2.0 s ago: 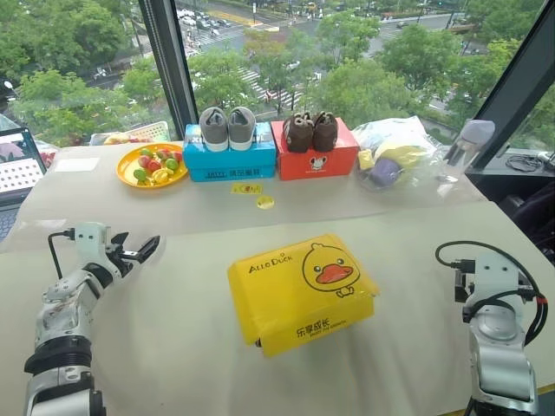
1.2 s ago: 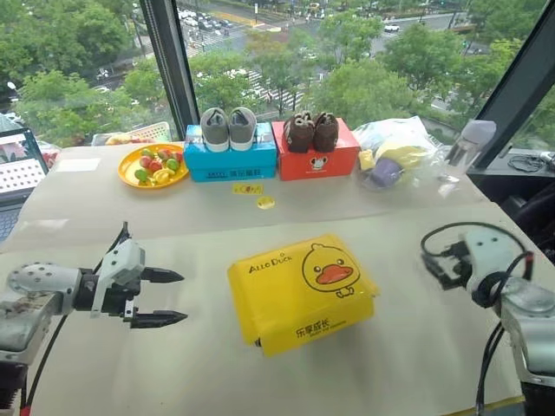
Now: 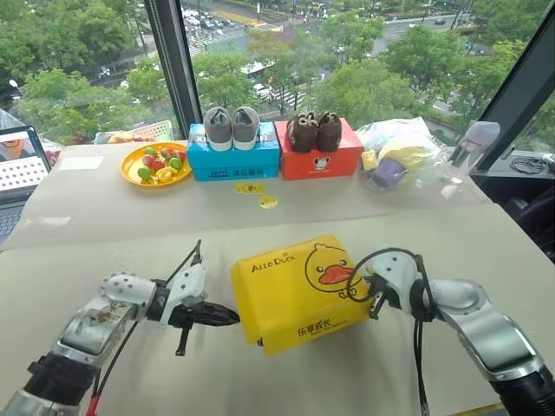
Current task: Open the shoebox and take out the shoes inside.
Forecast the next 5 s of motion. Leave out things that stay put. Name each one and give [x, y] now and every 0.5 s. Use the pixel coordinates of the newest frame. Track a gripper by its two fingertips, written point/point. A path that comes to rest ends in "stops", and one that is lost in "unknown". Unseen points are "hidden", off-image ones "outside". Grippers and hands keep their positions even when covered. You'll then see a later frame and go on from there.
yellow duck shoebox: [302, 293] [277, 270] [275, 267] [276, 270] [276, 270] [276, 270] [275, 270] [273, 265] [272, 260] [262, 227] [268, 245]
left gripper: [239, 317]/[240, 321] [224, 276]/[224, 280] [222, 270]/[222, 274] [219, 269]/[219, 273] [175, 285]/[175, 288] [169, 300]/[169, 304] [172, 289]/[172, 293] [176, 281]/[176, 284] [175, 282]/[175, 285] [176, 283]/[176, 287] [178, 287]/[178, 291]
right gripper: [356, 280]/[356, 284] [330, 259]/[330, 263] [327, 264]/[327, 268] [330, 271]/[330, 276] [361, 293]/[361, 297] [309, 319]/[309, 322] [300, 315]/[300, 318] [297, 298]/[297, 302] [304, 266]/[303, 270] [304, 175]/[303, 179] [279, 203]/[277, 213]

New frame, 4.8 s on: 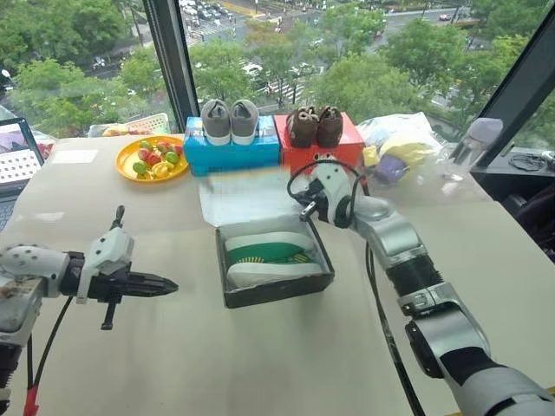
yellow duck shoebox: [266, 240] [270, 251] stops
green shoe with white sole: [273, 270] [273, 270] [273, 270] [273, 270] [271, 255] [290, 214] [322, 157] [378, 183] [403, 232] [413, 251] [418, 253]
left gripper: [178, 286]/[178, 289] [179, 289]/[179, 293] [182, 292]/[182, 295] [184, 294]/[184, 297] [184, 290]/[184, 294] [184, 289]/[184, 292] [184, 289]/[184, 293] [186, 289]/[186, 292] [189, 288]/[189, 292] [192, 286]/[192, 290] [195, 287]/[195, 291]
right gripper: [291, 192]/[291, 197] [260, 218]/[255, 238] [262, 239]/[256, 263] [263, 256]/[257, 282] [260, 243]/[254, 260] [282, 202]/[275, 213] [319, 142]/[311, 148] [367, 168]/[355, 175] [379, 219]/[359, 231] [370, 195]/[350, 210] [312, 200]/[299, 228]

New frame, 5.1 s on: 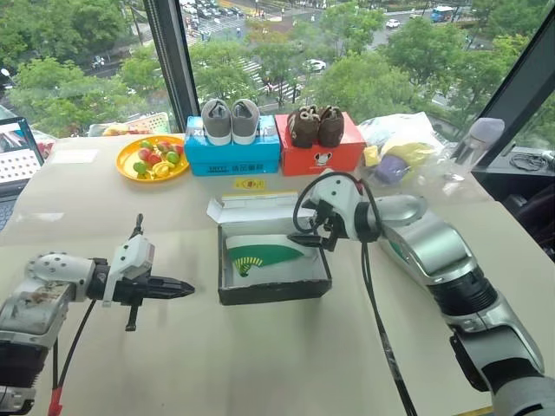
green shoe with white sole: [267, 250] [267, 250] [265, 248] [270, 240] [299, 200] [336, 177] [379, 243] [395, 257] stops
left gripper: [195, 288]/[195, 291] [192, 290]/[192, 294] [191, 290]/[191, 293] [191, 288]/[191, 292] [191, 288]/[191, 292] [194, 289]/[194, 292] [196, 290]/[196, 293] [197, 288]/[197, 292] [196, 277]/[197, 280] [178, 237]/[181, 240] [160, 240]/[164, 242]
right gripper: [299, 205]/[287, 237] [289, 218]/[277, 250] [286, 233]/[278, 259] [292, 228]/[289, 240] [324, 193]/[321, 203] [361, 175]/[357, 181] [402, 244]/[393, 251] [413, 264]/[403, 270] [416, 248]/[405, 251] [376, 249]/[367, 250] [366, 263]/[362, 264]

